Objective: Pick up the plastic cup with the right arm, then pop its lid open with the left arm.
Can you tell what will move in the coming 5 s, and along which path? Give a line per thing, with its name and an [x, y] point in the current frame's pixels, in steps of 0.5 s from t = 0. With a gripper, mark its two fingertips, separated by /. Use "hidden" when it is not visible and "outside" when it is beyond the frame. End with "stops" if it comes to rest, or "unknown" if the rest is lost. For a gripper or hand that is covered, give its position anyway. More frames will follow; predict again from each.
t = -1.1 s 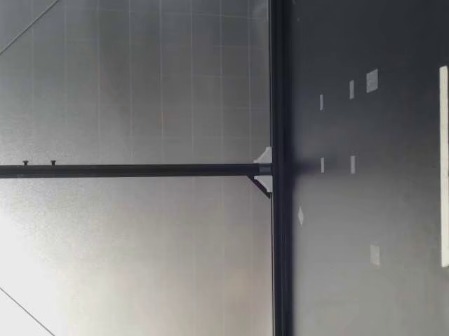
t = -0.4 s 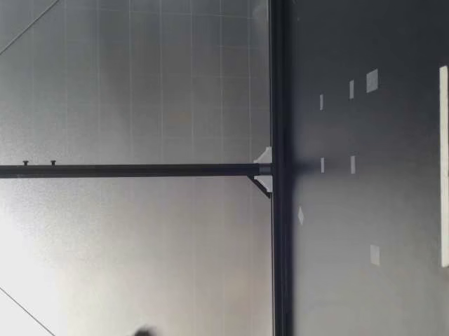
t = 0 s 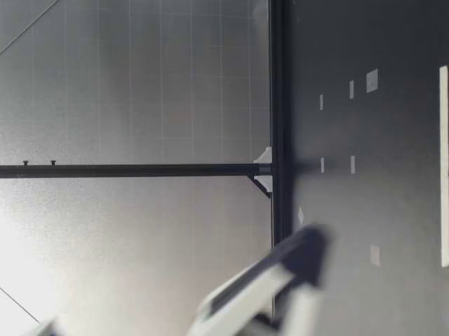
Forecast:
clear plastic cup with hinged lid: hidden hidden hidden hidden hidden hidden hidden hidden [205, 55] [234, 100] [262, 146]
left gripper: [324, 228]/[309, 230] [442, 155]/[420, 161] outside outside outside outside outside outside [187, 211]/[255, 203] [164, 201]/[268, 185] [141, 190]/[281, 167]
right gripper: outside outside outside outside outside outside outside outside [232, 49]/[219, 62] [266, 103]/[249, 108] [300, 158]/[279, 154]

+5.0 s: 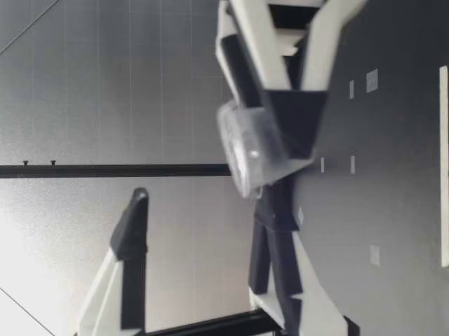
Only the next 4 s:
clear plastic cup with hinged lid: [262, 146] [330, 91] [263, 91] [247, 88] [245, 88] [245, 88] [247, 88] [253, 87] [257, 87]
left gripper: [141, 190]/[281, 167] [112, 200]/[231, 180] [189, 219]/[253, 196] [260, 210]/[252, 187] [276, 209]/[254, 185] [278, 209]/[256, 186] [279, 208]/[256, 184] stops
right gripper: [300, 158]/[279, 154] [415, 125]/[382, 129] [309, 128]/[292, 126] [288, 127]/[279, 126] [284, 127]/[277, 126] [285, 127]/[278, 126] [287, 126]/[280, 126] [294, 126]/[286, 125] [300, 125]/[290, 125]

